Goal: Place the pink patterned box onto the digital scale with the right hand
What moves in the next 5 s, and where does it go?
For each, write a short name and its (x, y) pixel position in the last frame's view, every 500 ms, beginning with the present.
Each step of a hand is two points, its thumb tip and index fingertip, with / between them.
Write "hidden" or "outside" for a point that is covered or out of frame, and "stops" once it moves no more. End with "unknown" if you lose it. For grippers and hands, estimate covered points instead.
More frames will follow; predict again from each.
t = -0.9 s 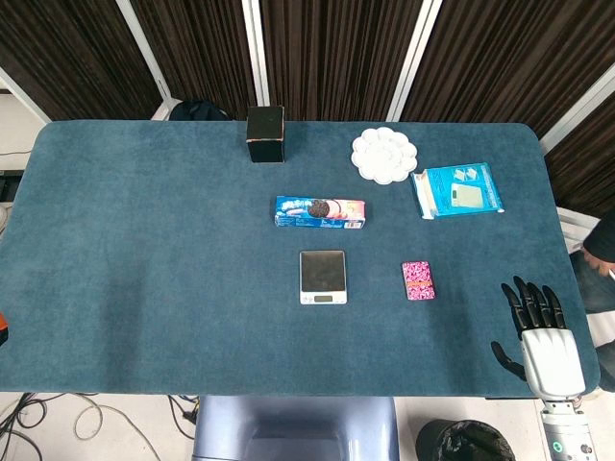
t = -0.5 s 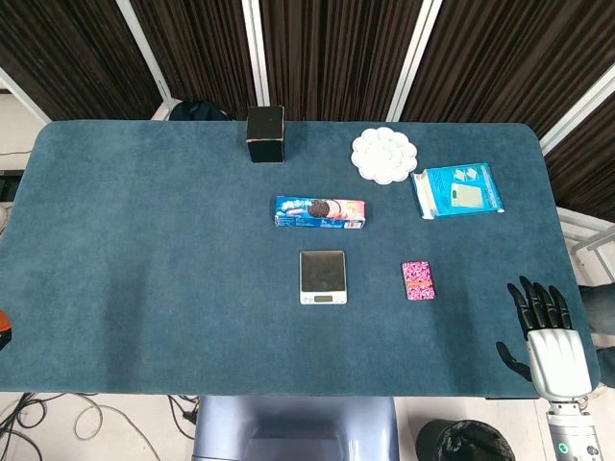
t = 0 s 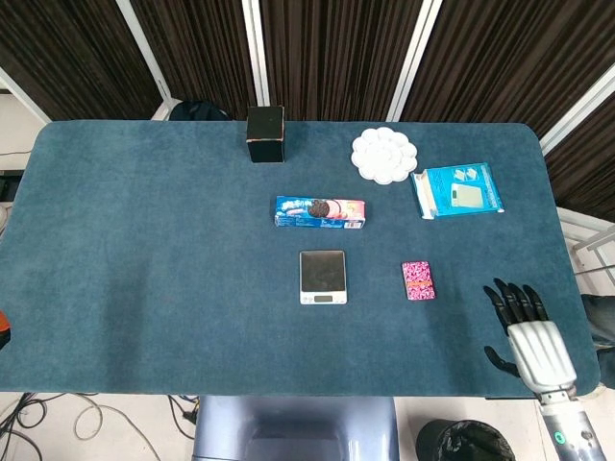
pink patterned box: (418, 280) (418, 280) (418, 280) (418, 280) (418, 280) (416, 280) (399, 274) (368, 266) (343, 270) (327, 272) (324, 272)
right robot hand: (486, 348)/(485, 287) (441, 323)/(424, 266) (425, 310)/(405, 258) (422, 307)/(402, 257) (421, 303)/(402, 254) (418, 300)/(400, 251) (402, 296)/(383, 245) (371, 288)/(352, 236) (346, 291)/(328, 238) (330, 293)/(312, 240) (327, 294)/(310, 241)

